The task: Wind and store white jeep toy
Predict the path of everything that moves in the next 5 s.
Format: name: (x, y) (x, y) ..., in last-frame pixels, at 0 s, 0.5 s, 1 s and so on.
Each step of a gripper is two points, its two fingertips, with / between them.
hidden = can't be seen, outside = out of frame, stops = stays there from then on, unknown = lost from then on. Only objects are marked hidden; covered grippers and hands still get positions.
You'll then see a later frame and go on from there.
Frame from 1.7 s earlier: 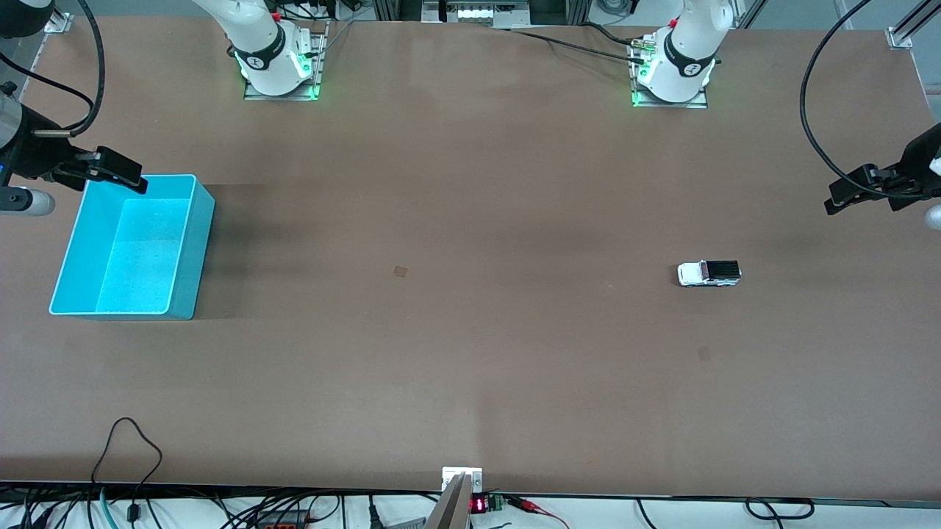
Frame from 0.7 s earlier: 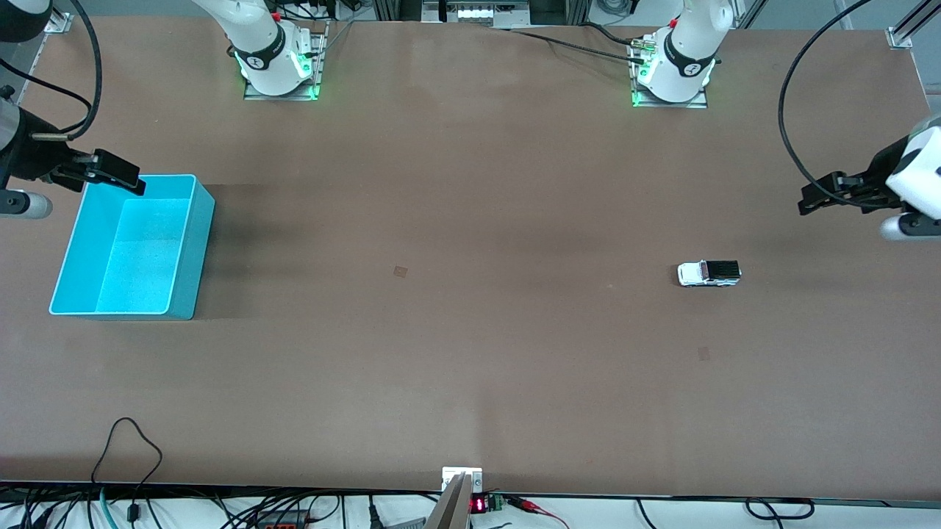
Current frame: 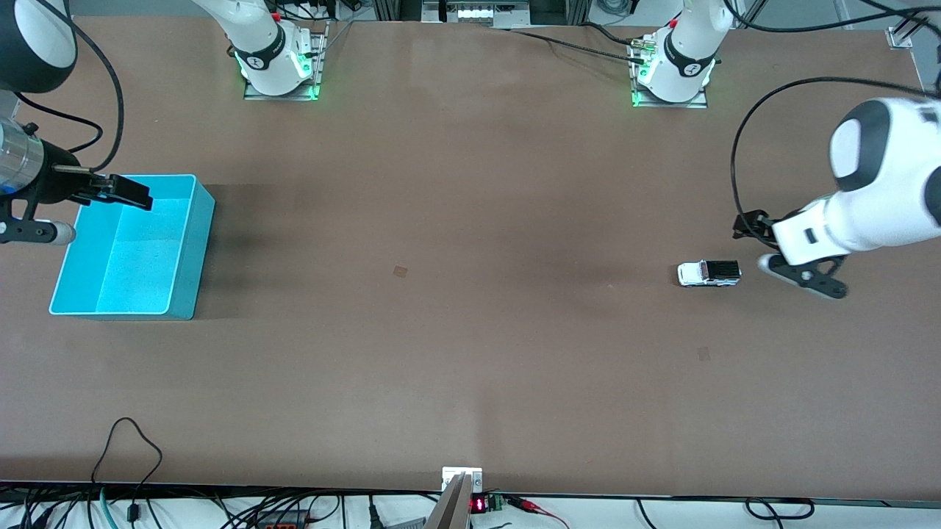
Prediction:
robot's left gripper: (737, 233)/(780, 252) (721, 222)/(751, 255) (723, 240)/(736, 280) (727, 251)/(736, 290) (720, 254)/(724, 291) (718, 245)/(722, 282) (718, 252)/(722, 285) (717, 254)/(720, 282) stops
robot's right gripper: (93, 200)/(148, 205) (111, 196)/(164, 200) (148, 183)/(196, 186) (173, 160)/(217, 162) (175, 158)/(219, 158) (188, 177)/(231, 175) (198, 189)/(242, 186) stops

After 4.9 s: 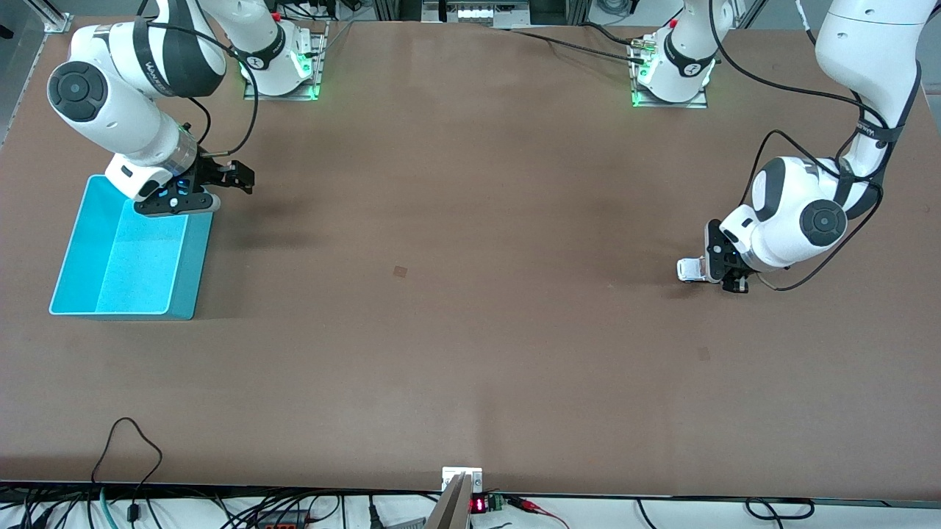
white toy jeep: (707, 269) (719, 269) (730, 269) (745, 268) (763, 267) (780, 266) (771, 266) (737, 269) (677, 274) (603, 280) (522, 288)
robot's left gripper: (717, 260)/(718, 279) (723, 260)/(724, 279) (735, 259)/(737, 279) (757, 259)/(759, 278) (774, 257)/(778, 277) (789, 255)/(793, 275) (784, 246)/(788, 283) (797, 237)/(801, 276) (790, 238)/(793, 278) (773, 244)/(776, 285) (723, 249)/(737, 289)

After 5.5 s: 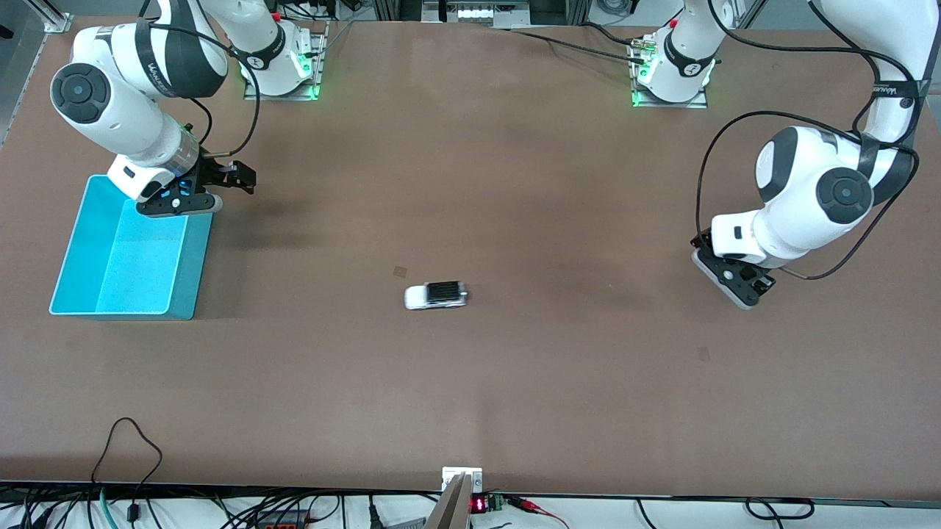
white toy jeep: (437, 295) (368, 301) (342, 303) (326, 304) stops
robot's left gripper: (697, 258)/(729, 290) (703, 273)/(748, 288) (738, 278)/(787, 281) (792, 270)/(843, 263) (811, 246)/(866, 240) (815, 231)/(872, 227) (819, 223)/(877, 219) (822, 214)/(880, 210) stops
robot's right gripper: (204, 194)/(248, 190) (205, 194)/(248, 190) (204, 196)/(248, 192) (196, 231)/(241, 211) (209, 284)/(237, 245) (265, 297)/(279, 254) (290, 318)/(298, 277) (314, 326)/(319, 287) (317, 326)/(321, 287) stops

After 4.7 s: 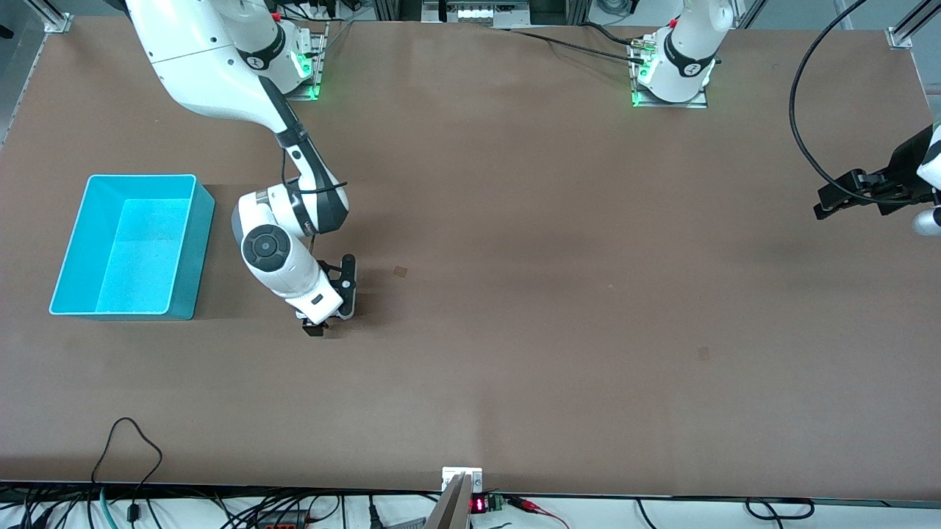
white toy jeep: (326, 304) (320, 306) (313, 309) (278, 300) (204, 276) (129, 251) (131, 249) (140, 250) (143, 250) stops
robot's right gripper: (322, 325)/(325, 288) (324, 322)/(327, 295) (326, 320)/(329, 300) (266, 317)/(278, 296) (152, 282)/(175, 268) (104, 255)/(129, 250) (116, 253)/(139, 254) (128, 252)/(150, 252) (132, 252)/(153, 252) (131, 252)/(155, 252) (116, 254)/(157, 253)

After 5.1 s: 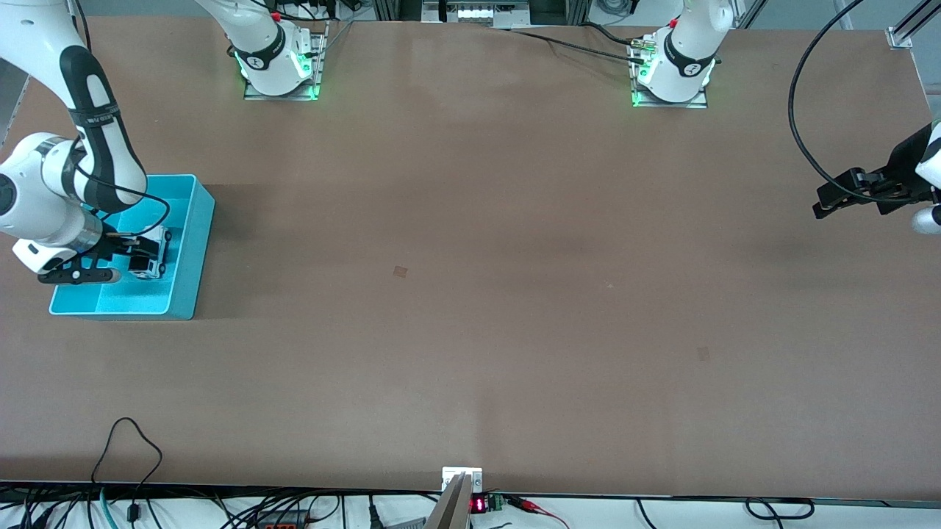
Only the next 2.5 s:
robot's right gripper: (112, 256)/(154, 255) (72, 249)/(119, 248) (10, 223)/(69, 220) (3, 198)/(67, 189) (51, 189)/(111, 181) (62, 194)/(121, 188)

